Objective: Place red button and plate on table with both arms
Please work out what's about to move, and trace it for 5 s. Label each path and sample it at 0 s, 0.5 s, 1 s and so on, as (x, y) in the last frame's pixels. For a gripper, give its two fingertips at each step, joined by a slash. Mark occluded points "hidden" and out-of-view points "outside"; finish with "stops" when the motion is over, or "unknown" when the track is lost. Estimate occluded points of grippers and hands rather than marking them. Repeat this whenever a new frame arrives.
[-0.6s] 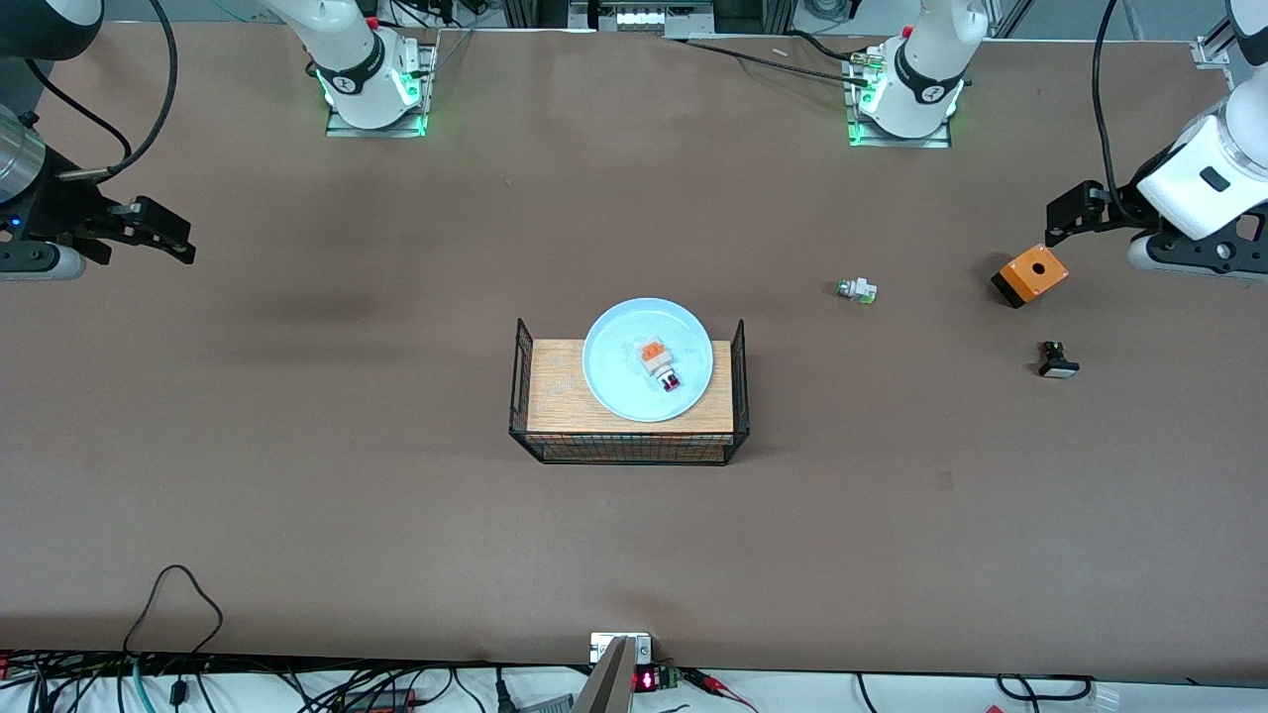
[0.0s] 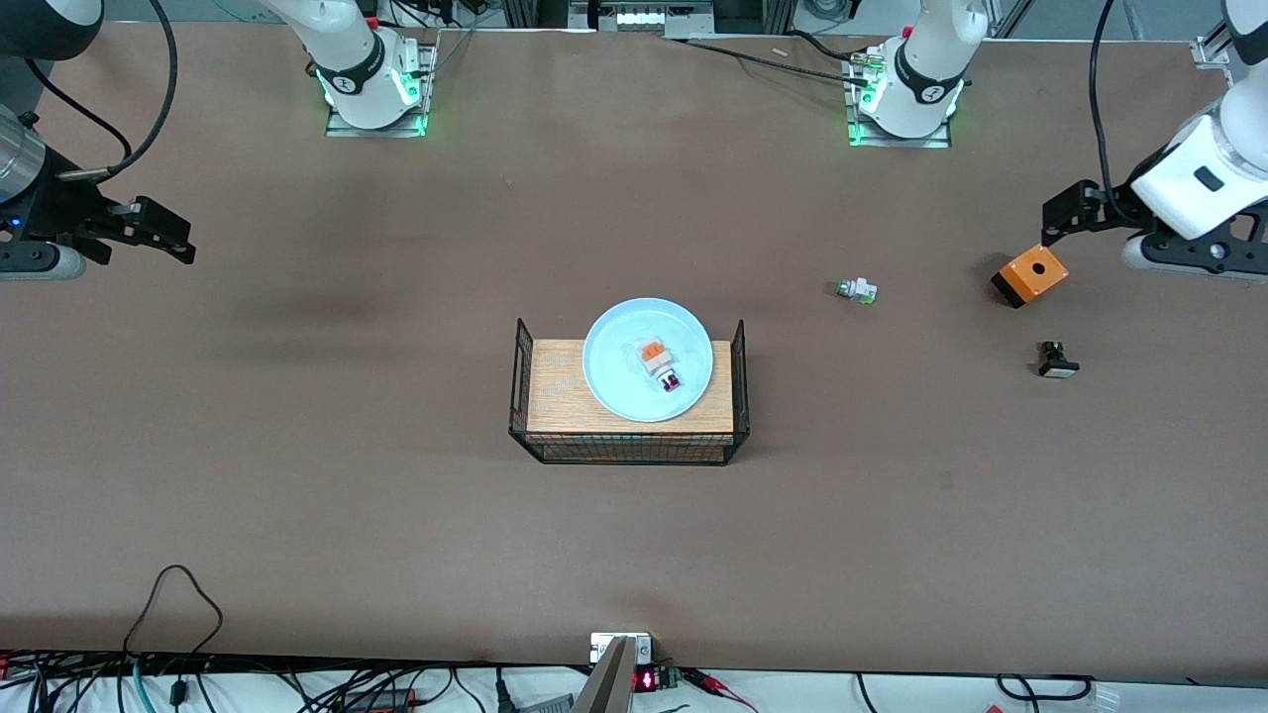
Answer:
red button with white and orange body: (660, 364) (660, 364) (660, 364) (660, 364) (660, 364) (661, 367) (665, 378) (711, 364) hidden hidden (921, 408)
robot's left gripper: (1045, 239)/(1124, 247) (908, 237)/(984, 236) (703, 309)/(764, 289) (620, 374)/(669, 346) (635, 357)/(687, 334) (641, 353)/(676, 337) (645, 356)/(668, 346) (688, 333)/(714, 322) (873, 343)/(903, 341) (942, 383)/(968, 384) (911, 388)/(934, 391)
robot's right gripper: (111, 257)/(188, 257) (111, 257)/(188, 257) (111, 257)/(188, 257) (110, 257)/(187, 257) (111, 261)/(186, 262) (111, 261)/(186, 262) (111, 262)/(185, 263) (185, 244)/(251, 257) (404, 231)/(469, 251) (548, 298)/(593, 335) (578, 316)/(614, 356)

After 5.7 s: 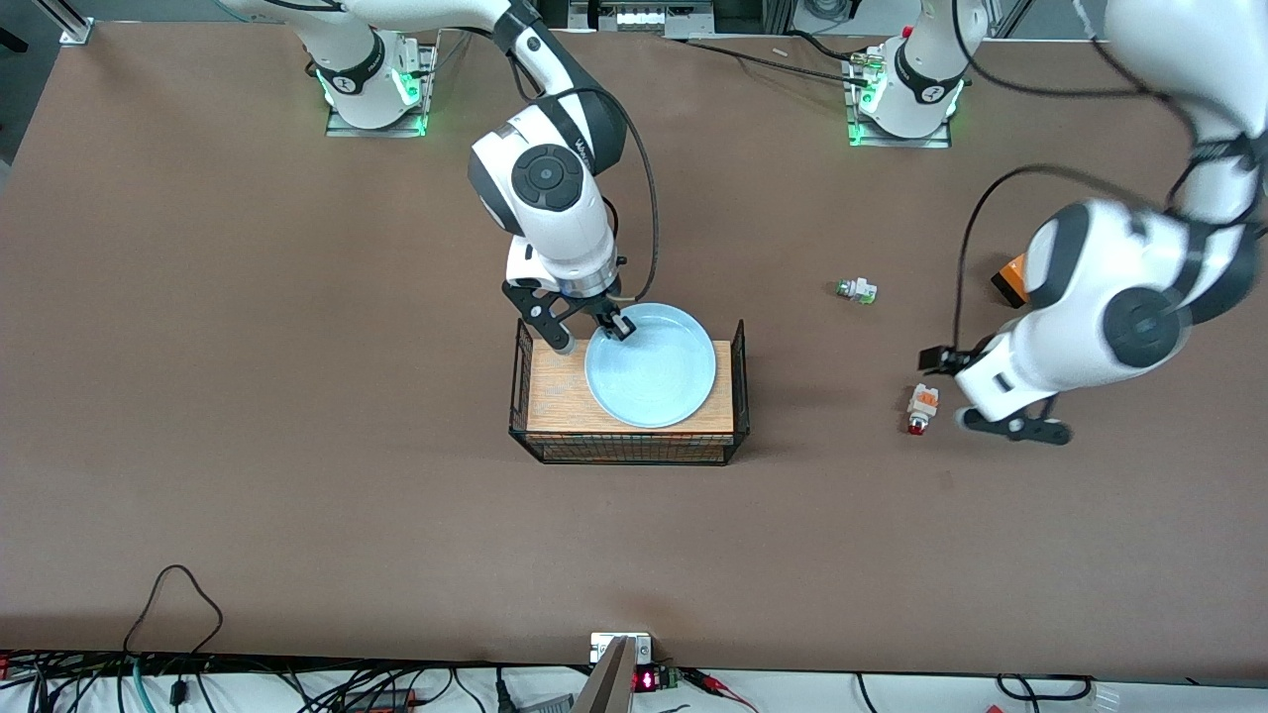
light blue plate: (650, 364) (647, 348) (640, 334) (512, 370) (388, 374) (341, 351) (346, 344) stops
robot's left gripper: (927, 369)/(988, 379) (989, 300)/(1066, 311) (1010, 300)/(1084, 308) (1036, 269)/(1111, 275) (1033, 272)/(1107, 278) (1029, 298)/(1105, 304) (1030, 306)/(1106, 313) stops
robot's right gripper: (604, 326)/(611, 333) (612, 321)/(614, 322) (598, 284)/(599, 285) (497, 338)/(498, 339) (302, 358)/(304, 358) (273, 341)/(275, 341) (289, 343)/(295, 343) (253, 335)/(292, 336) (213, 320)/(274, 320) (102, 292)/(178, 294) (98, 250)/(172, 253)

